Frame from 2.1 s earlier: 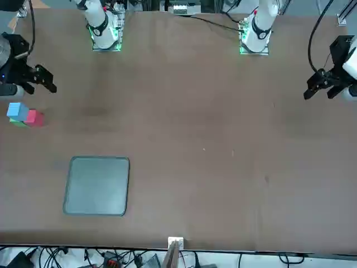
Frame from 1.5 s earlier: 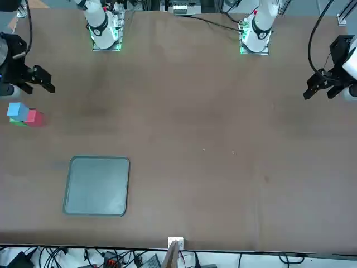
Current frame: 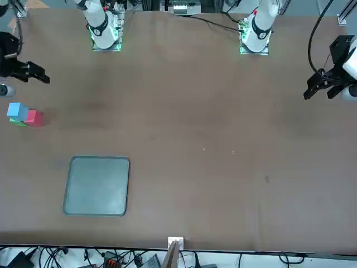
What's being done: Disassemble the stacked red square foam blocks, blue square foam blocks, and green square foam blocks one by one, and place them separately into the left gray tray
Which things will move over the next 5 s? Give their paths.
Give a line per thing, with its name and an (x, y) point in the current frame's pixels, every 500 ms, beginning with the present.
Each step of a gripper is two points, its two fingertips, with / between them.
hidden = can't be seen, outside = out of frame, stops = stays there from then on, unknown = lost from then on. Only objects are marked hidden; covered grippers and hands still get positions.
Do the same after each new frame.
blue foam block: (18, 112) (18, 112) (18, 112) (18, 112) (18, 112) (18, 112) (18, 112) (18, 112) (18, 112) (17, 110) (38, 124)
left gripper: (26, 81)/(48, 82) (16, 86)/(26, 84) (14, 106)/(6, 85) (13, 115)/(13, 95) (16, 117)/(18, 98) (16, 117)/(19, 98) (16, 118)/(19, 100) (16, 118)/(20, 101) (17, 119)/(20, 102) (17, 118)/(17, 100) (41, 130)/(37, 117)

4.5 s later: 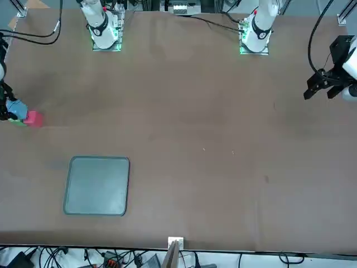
blue foam block: (17, 110) (38, 124) (54, 139) (67, 156) (80, 173) stops
left gripper: (17, 118)/(17, 100) (41, 130)/(37, 117) (59, 143)/(55, 134) (73, 159)/(71, 152) (87, 174)/(87, 169) (80, 169)/(80, 164) (73, 163)/(73, 159) (57, 155)/(56, 147) (30, 143)/(30, 127) (19, 134)/(19, 114) (22, 126)/(25, 108)

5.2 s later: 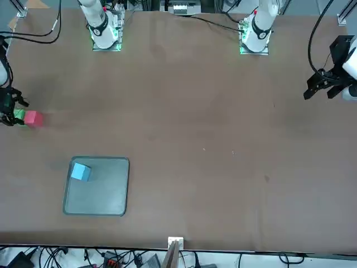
red foam block: (33, 118) (33, 118) (33, 118) (33, 118) (33, 118) (34, 119) (34, 120) (52, 130) (83, 152) (98, 166) (104, 170)
left gripper: (24, 123)/(28, 105) (26, 124)/(30, 106) (28, 125)/(33, 108) (31, 126)/(35, 109) (33, 126)/(37, 110) (35, 126)/(38, 111) (38, 126)/(36, 113) (59, 133)/(56, 124) (91, 152)/(90, 147) (106, 165)/(106, 161) (112, 169)/(111, 164)

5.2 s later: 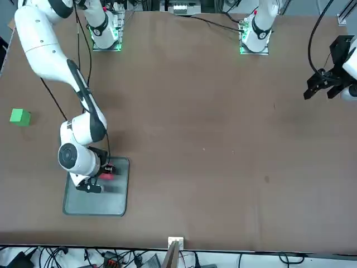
left gripper: (114, 170)/(114, 166) (111, 170)/(111, 166) (102, 167)/(102, 164) (69, 152)/(65, 143) (36, 136)/(29, 122) (12, 124)/(2, 107) (15, 122)/(5, 112) (19, 119)/(15, 116) (20, 116)/(19, 115) (24, 117)/(21, 116) (25, 117)/(22, 116)

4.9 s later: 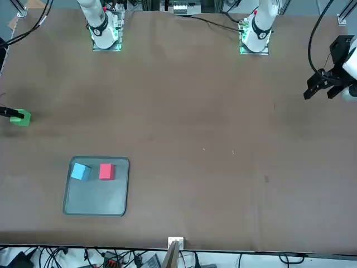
green foam block: (20, 117) (20, 117) (20, 117) (17, 121) (30, 140) (68, 166) (90, 187) (89, 195) (92, 195) stops
left gripper: (24, 117)/(22, 116) (27, 117)/(25, 116) (30, 119)/(27, 117) (26, 122)/(23, 118) (41, 139)/(38, 134) (77, 165)/(75, 160) (98, 186)/(97, 181) (97, 195)/(97, 189) (100, 196)/(100, 189) (86, 180)/(86, 176) (76, 154)/(76, 149)

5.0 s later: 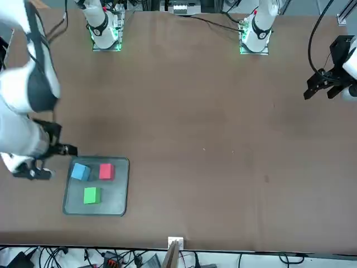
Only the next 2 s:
left gripper: (76, 154)/(76, 149) (47, 118)/(47, 115) (41, 114)/(46, 111) (41, 106)/(63, 106) (44, 88)/(65, 87)

